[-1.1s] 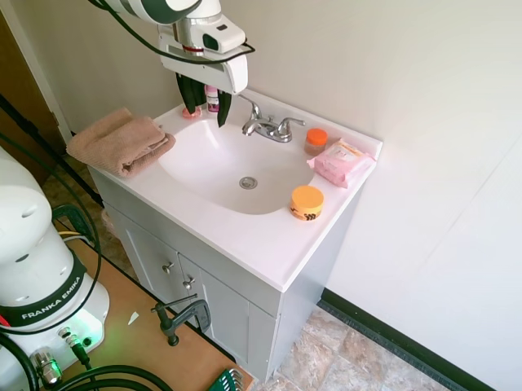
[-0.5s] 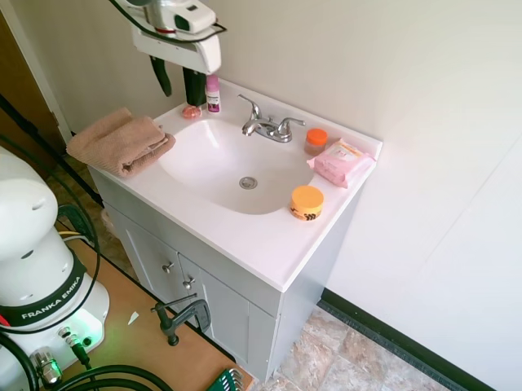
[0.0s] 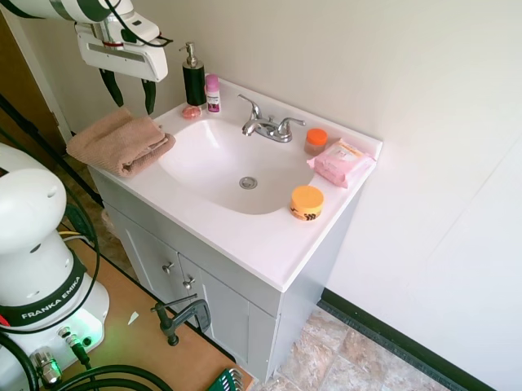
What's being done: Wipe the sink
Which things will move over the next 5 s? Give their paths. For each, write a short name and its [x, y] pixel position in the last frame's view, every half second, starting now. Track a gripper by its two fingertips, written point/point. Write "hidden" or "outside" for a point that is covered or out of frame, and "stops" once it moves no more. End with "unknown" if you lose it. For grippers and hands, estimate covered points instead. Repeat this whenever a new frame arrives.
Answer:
brown towel: [122, 143] [122, 143] [123, 144] [125, 146] [128, 147] [128, 145] [134, 145] [152, 147] [175, 157] [197, 173] [212, 185]
gripper: [152, 107]/[125, 100] [143, 131]/[118, 123] [134, 142]/[109, 134] [138, 146]/[114, 139] [138, 145]/[119, 139] [130, 137]/[122, 134] [132, 137]/[131, 136] [152, 138]/[151, 137] [179, 160]/[178, 159] [192, 175]/[190, 174] [207, 185]/[205, 185]

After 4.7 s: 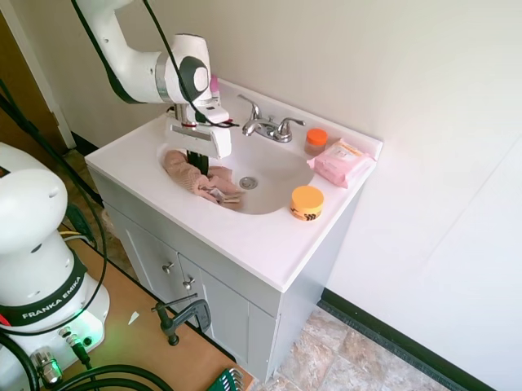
brown towel: [204, 179] [220, 189] [244, 196] [256, 196] [261, 191] [246, 186] [228, 176] [222, 171] [208, 161] [193, 151] [173, 147]
gripper: [200, 181]/[199, 181] [219, 191]/[217, 191] [243, 199]/[241, 200] [261, 200]/[259, 200] [261, 194]/[259, 194] [246, 186]/[245, 185] [227, 170]/[226, 170] [221, 166]/[220, 166] [211, 166]/[210, 165] [190, 146]/[189, 145] [165, 131]/[164, 130]

